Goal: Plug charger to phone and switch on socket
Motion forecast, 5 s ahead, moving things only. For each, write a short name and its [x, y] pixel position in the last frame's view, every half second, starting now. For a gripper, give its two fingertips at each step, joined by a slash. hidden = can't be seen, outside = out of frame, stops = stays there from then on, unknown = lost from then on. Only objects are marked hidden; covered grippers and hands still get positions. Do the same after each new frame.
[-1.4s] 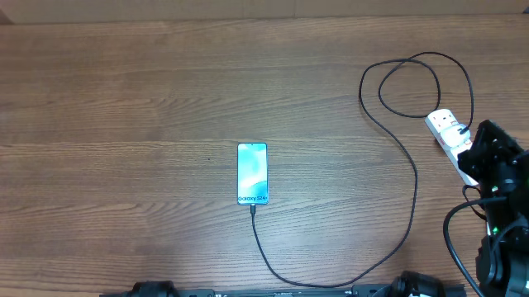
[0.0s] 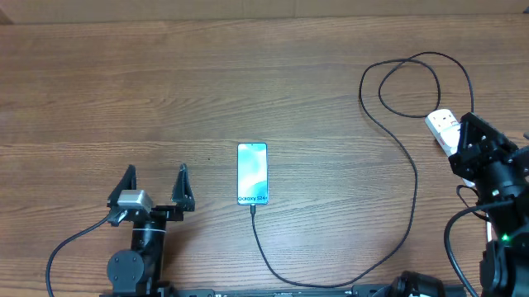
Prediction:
robot's right gripper: [467, 118]/[467, 118] [470, 112]/[472, 114] [451, 138]/[484, 145] [433, 173]/[487, 167] [445, 178]/[510, 182] [412, 150]/[467, 149] [389, 155]/[434, 149] [392, 159]/[435, 159] [390, 163]/[431, 166] stops

